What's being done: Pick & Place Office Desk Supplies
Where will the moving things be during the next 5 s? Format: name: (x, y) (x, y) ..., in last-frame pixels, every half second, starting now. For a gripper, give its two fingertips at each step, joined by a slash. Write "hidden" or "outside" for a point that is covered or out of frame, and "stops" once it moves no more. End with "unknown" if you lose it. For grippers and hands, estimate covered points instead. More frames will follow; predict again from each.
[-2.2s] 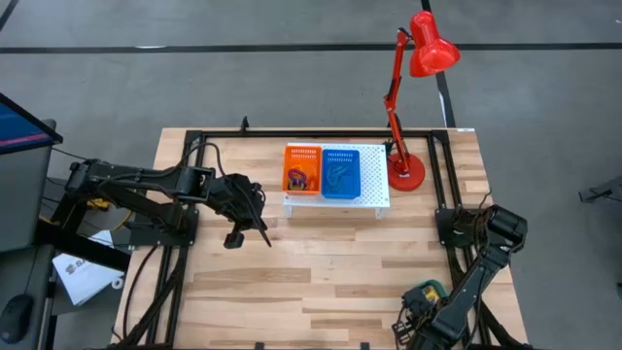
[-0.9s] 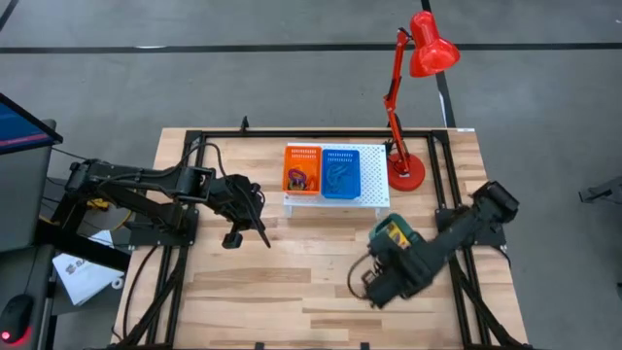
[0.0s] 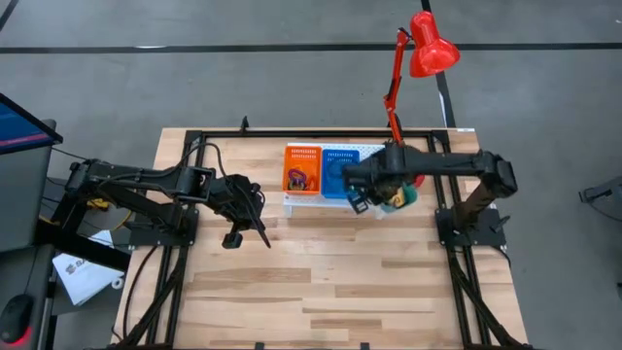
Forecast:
green plastic basket: (394, 191) (398, 181) (390, 177) (383, 174) (377, 172) stops
yellow crayon box: (393, 193) (394, 185) (388, 181) (382, 177) (376, 176) stops
robot's left gripper: (264, 229)/(264, 229) (264, 229)/(264, 229) (264, 229)/(264, 229) (262, 230)/(262, 230) (262, 230)/(262, 230) (261, 230)/(261, 230) (263, 224)/(263, 224) (264, 177)/(264, 177) (279, 169)/(279, 169) (277, 165)/(277, 165) (254, 186)/(254, 186)
robot's right gripper: (377, 198)/(377, 198) (378, 186)/(378, 186) (374, 189)/(374, 189) (366, 180)/(367, 180) (356, 177)/(357, 176) (353, 176)/(356, 175) (359, 161)/(362, 160) (358, 165)/(359, 165) (360, 168)/(360, 168) (363, 165)/(363, 165) (364, 170)/(364, 170)

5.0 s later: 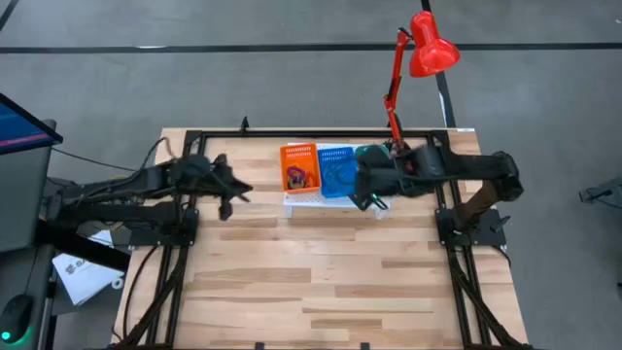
robot's left gripper: (254, 186)/(254, 186) (248, 213)/(248, 213) (249, 219)/(249, 219) (244, 219)/(243, 220) (249, 212)/(249, 213) (252, 216)/(252, 216) stops
robot's right gripper: (364, 170)/(364, 170) (382, 202)/(382, 202) (388, 225)/(388, 225) (392, 235)/(392, 235) (382, 257)/(382, 257) (346, 281)/(346, 281) (312, 288)/(312, 288) (325, 268)/(325, 268) (365, 243)/(365, 243) (378, 232)/(378, 232) (384, 231)/(384, 231)

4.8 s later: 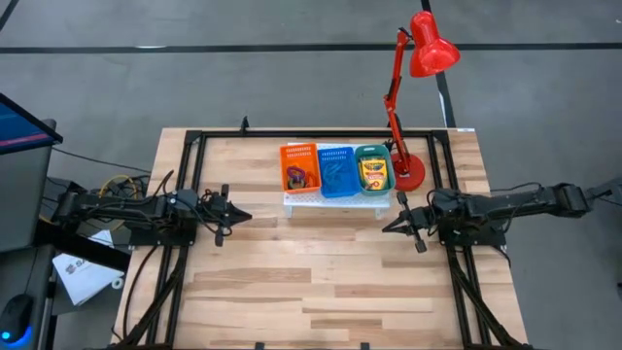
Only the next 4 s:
robot's right gripper: (382, 231)/(382, 231) (386, 224)/(386, 224) stops

